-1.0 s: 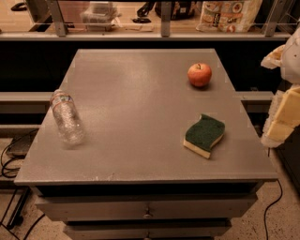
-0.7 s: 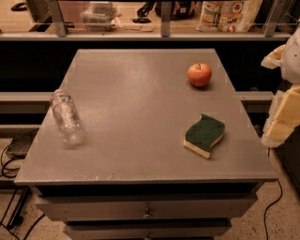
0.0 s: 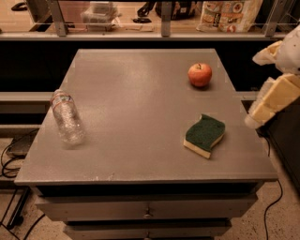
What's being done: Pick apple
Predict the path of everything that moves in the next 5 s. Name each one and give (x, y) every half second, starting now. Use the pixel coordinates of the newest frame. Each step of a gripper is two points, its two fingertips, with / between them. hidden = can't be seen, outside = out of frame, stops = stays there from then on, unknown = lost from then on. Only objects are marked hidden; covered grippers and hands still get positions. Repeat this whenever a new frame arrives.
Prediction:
robot gripper: (250, 123)/(255, 59) (237, 107)/(247, 50) (230, 103)/(244, 49) (213, 93)/(234, 44) (203, 84)/(230, 39) (195, 84)/(222, 44) (187, 84)/(214, 50) (181, 85)/(209, 54) (181, 87)/(211, 59) (184, 83)/(199, 65) (187, 78)/(193, 65)

